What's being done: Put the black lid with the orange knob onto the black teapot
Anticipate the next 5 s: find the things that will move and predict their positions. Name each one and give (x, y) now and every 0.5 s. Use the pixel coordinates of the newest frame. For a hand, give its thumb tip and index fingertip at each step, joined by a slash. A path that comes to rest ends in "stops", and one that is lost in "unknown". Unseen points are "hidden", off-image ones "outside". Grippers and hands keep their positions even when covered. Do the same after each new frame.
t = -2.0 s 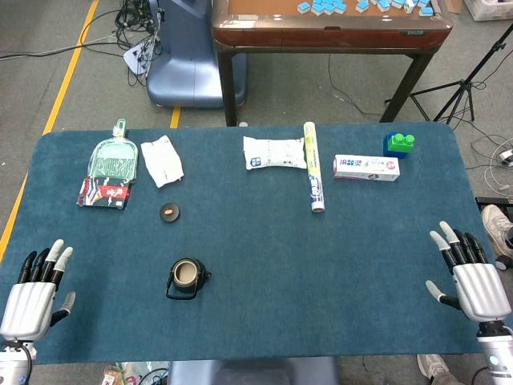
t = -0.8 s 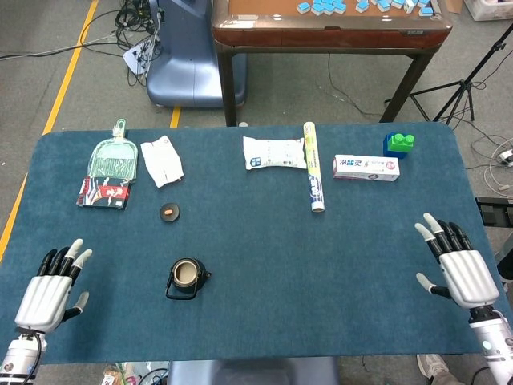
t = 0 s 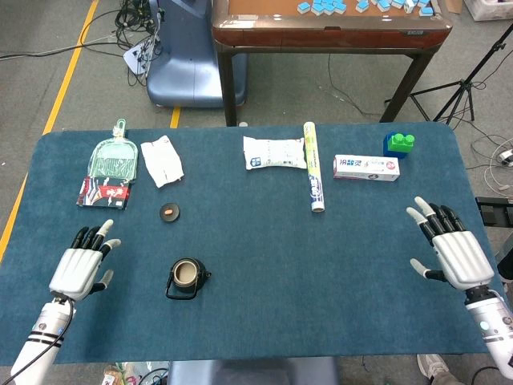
left robot hand: (111, 271)/(119, 241) (127, 263)/(137, 234) (140, 249)/(152, 220) (151, 236)/(162, 209) (163, 227)/(176, 198) (176, 225)/(189, 197) (176, 219)/(188, 192) (172, 221)/(184, 195) (169, 222)/(181, 196) (166, 223)/(178, 198) (165, 224)/(177, 200)
right robot hand: (412, 260)/(407, 209) (406, 249)/(401, 197) (399, 243)/(393, 193) (396, 241)/(390, 190) (397, 239)/(392, 188) (400, 240)/(395, 190) (402, 241)/(397, 190) (399, 242)/(394, 192) (398, 244)/(392, 194) stops

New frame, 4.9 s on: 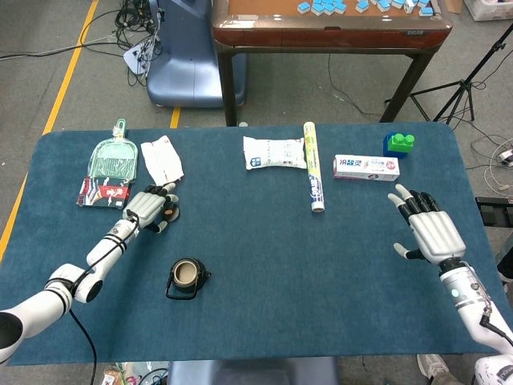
black lid with orange knob: (169, 212) (169, 212) (169, 212) (169, 212) (169, 213) (169, 214) (169, 214) (167, 215) (165, 217) (162, 218) (158, 221)
left robot hand: (165, 224)/(177, 200) (167, 223)/(178, 201) (166, 224)/(176, 201) (166, 224)/(176, 201) (164, 224)/(175, 202) (164, 225)/(175, 203) (164, 225)/(174, 203) (163, 226)/(172, 204) (161, 228)/(170, 206) (157, 229)/(167, 206) (153, 232)/(163, 209)

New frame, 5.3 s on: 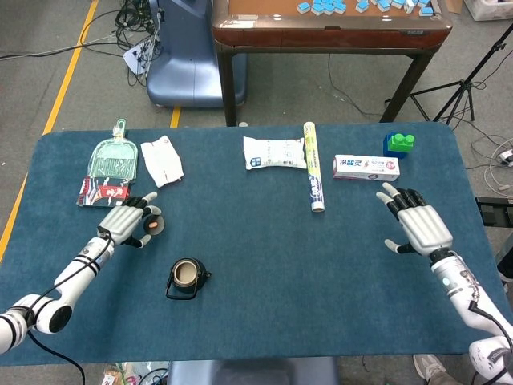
black lid with orange knob: (154, 225) (151, 233) (152, 244) (156, 254) (163, 264) (174, 269) (182, 269) stops
left robot hand: (150, 236)/(159, 213) (147, 245)/(156, 221) (149, 257)/(156, 231) (152, 267)/(159, 240) (159, 277)/(166, 250) (170, 282)/(177, 254) (177, 281)/(185, 254) (179, 282)/(186, 254) (178, 283)/(186, 255) stops
right robot hand: (386, 241)/(378, 193) (385, 242)/(374, 196) (382, 243)/(370, 197) (381, 244)/(369, 198) (382, 247)/(369, 201) (390, 248)/(375, 202) (392, 249)/(379, 203) (393, 247)/(380, 201) (393, 246)/(379, 198) stops

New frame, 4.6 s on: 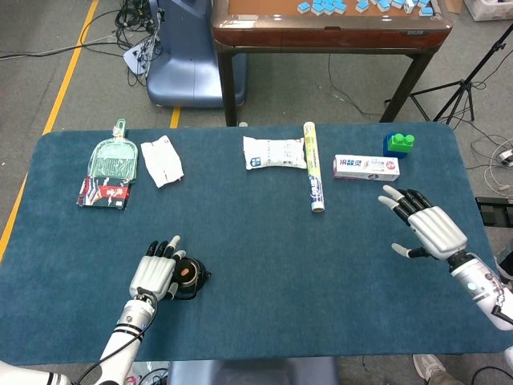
left robot hand: (176, 284)/(184, 253) (175, 285)/(184, 250) (169, 289)/(178, 253) (163, 294)/(172, 260) (163, 296)/(171, 263) (165, 298)/(173, 264) (168, 300)/(175, 266) (169, 302)/(176, 269) (169, 304)/(177, 271) (160, 296)/(168, 262) (140, 291)/(146, 253)
right robot hand: (393, 245)/(379, 197) (392, 243)/(379, 196) (391, 241)/(377, 194) (389, 240)/(375, 193) (390, 241)/(375, 195) (392, 243)/(379, 196) (396, 245)/(383, 198) (399, 246)/(387, 198) (402, 246)/(390, 199) (406, 250)/(395, 201) (414, 272)/(405, 220)

